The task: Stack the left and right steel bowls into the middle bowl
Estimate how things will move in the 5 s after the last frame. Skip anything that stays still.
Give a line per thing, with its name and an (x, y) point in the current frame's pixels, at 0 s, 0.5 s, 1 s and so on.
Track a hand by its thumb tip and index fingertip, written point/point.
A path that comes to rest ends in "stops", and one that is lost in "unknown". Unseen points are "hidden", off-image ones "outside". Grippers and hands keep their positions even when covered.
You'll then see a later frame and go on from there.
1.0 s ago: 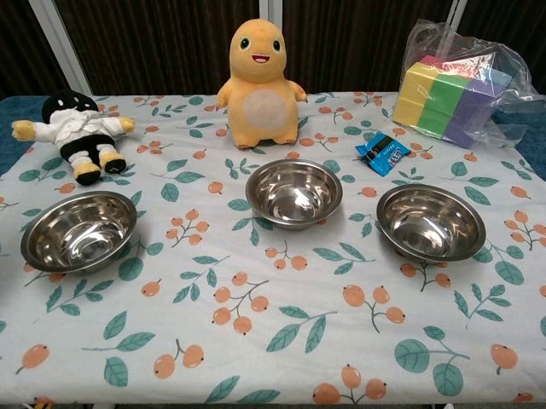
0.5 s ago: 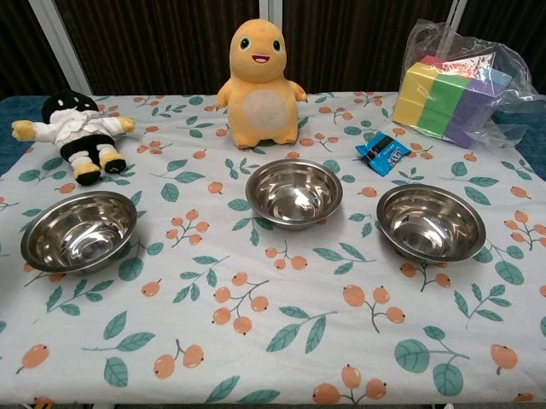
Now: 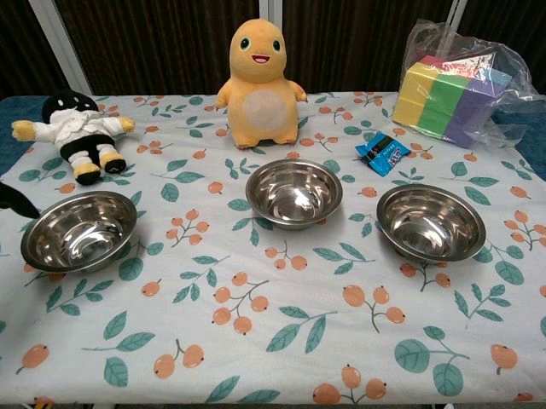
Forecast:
steel bowl: (79, 233) (79, 233) (77, 232) (81, 232) (87, 232) (104, 228) (114, 209) (198, 169) (256, 175) (282, 164) (304, 187)
steel bowl: (294, 194) (294, 194) (294, 194) (294, 194) (294, 194) (294, 194) (294, 194) (294, 194) (300, 192) stops
left robot hand: (0, 298)/(38, 216) (18, 317)/(72, 247) (41, 309)/(91, 250) (69, 294)/(95, 258) (92, 278)/(93, 260) (99, 272)/(88, 260) (117, 257)/(98, 247) (194, 220)/(176, 209) (244, 222)/(242, 211) (264, 210)/(265, 199) (266, 210)/(283, 187)

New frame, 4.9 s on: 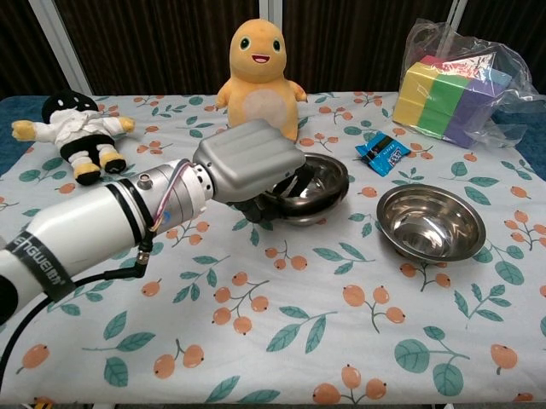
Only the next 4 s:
steel bowl: (431, 224) (431, 224) (431, 224) (432, 224) (433, 221) (421, 206) (370, 155) (327, 142) (309, 172)
left robot hand: (276, 213)/(290, 196) (225, 199)/(255, 151) (64, 197)/(84, 141) outside outside outside outside outside outside
right robot hand: outside outside (516, 251)/(478, 191) (486, 262)/(451, 212) (446, 268)/(428, 238) (421, 248)/(419, 236) (373, 200)/(370, 189) (333, 186)/(330, 175) (337, 205)/(294, 152)

